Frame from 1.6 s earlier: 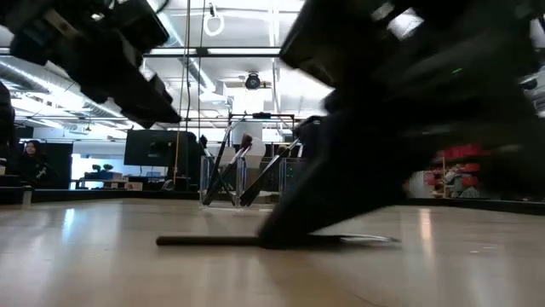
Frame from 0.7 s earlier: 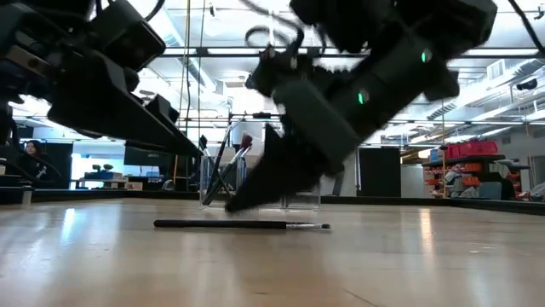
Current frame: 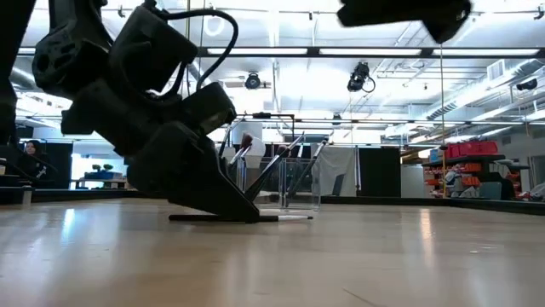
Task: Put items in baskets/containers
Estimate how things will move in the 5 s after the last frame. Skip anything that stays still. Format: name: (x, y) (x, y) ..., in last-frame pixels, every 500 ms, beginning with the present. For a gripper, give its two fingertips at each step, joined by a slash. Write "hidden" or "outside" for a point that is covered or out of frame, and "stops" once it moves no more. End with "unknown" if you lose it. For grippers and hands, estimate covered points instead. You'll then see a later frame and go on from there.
thin black makeup brush: (241, 218) (247, 172) (254, 125) (255, 75) (252, 47) (277, 26) (311, 22) (307, 97) (302, 161) (305, 170) (305, 171)
robot's left gripper: (257, 217)/(255, 222) (241, 247)/(241, 248) (261, 168)/(261, 167) (271, 73)/(271, 71) (271, 36)/(270, 33) (271, 35)/(270, 32) (239, 151)/(228, 140) (201, 153)/(181, 139) (144, 103)/(90, 71) (95, 64)/(38, 29) outside
robot's right gripper: (333, 10)/(335, 27) outside (415, 107)/(412, 130) (288, 78)/(309, 103) (279, 24)/(291, 49) (274, 25)/(277, 30) outside (306, 90)/(307, 90) (302, 140)/(303, 140) (300, 147)/(304, 148) (299, 143)/(307, 145)

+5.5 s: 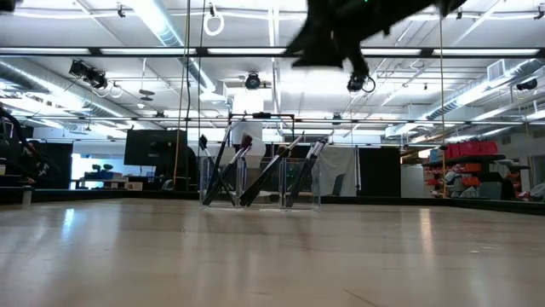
black brush with silver ferrule: hidden hidden hidden hidden (10, 212) (12, 213) (14, 214) (15, 215) (29, 181) (43, 147) (66, 34)
robot's left gripper: outside outside outside outside/(17, 218) (6, 226)/(10, 231) outside outside (3, 228)/(2, 229) (36, 215)/(36, 215) (83, 145)/(82, 144) (116, 1)/outside
robot's right gripper: (283, 61)/(292, 70) outside outside/(304, 3) outside outside outside outside outside (294, 20)/(297, 30) (260, 137)/(267, 148) outside/(175, 49)

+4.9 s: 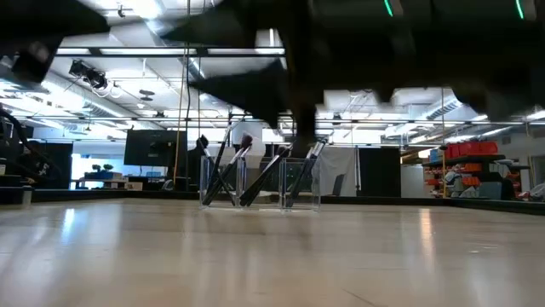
black brush with silver ferrule: (66, 34) hidden hidden hidden (219, 3) (231, 44) (245, 96) (260, 147) (271, 165) stops
robot's left gripper: (109, 33)/(108, 31) outside outside outside (143, 53)/(117, 15) (124, 197)/(114, 190) (130, 225)/(129, 223) (132, 224)/(131, 221) (137, 175)/(133, 158) (180, 39)/(178, 30) (164, 20)/(164, 19)
robot's right gripper: (166, 49)/(191, 91) outside outside outside outside (250, 32)/(250, 32) (266, 104)/(266, 105) (261, 126)/(262, 126) (258, 129)/(266, 134) (322, 54)/(328, 62) (409, 32)/(408, 34)

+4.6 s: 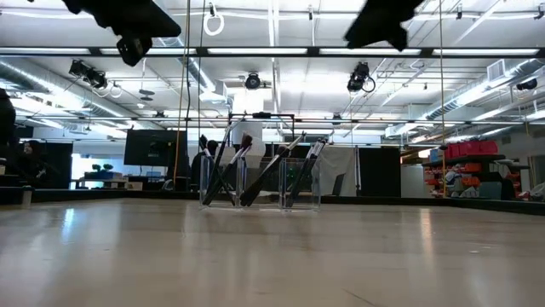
robot's left gripper: (180, 31)/(179, 29) (162, 17)/(162, 16) (155, 39)/(155, 39) (133, 39)/(133, 39) (142, 35)/(142, 35) (133, 34)/(133, 34) (152, 73)/(150, 71) (149, 81)/(147, 79) (151, 78)/(150, 75) stops
robot's right gripper: (340, 43)/(344, 50) (422, 34)/(421, 35) (441, 56)/(441, 56) (434, 96)/(433, 97) stops

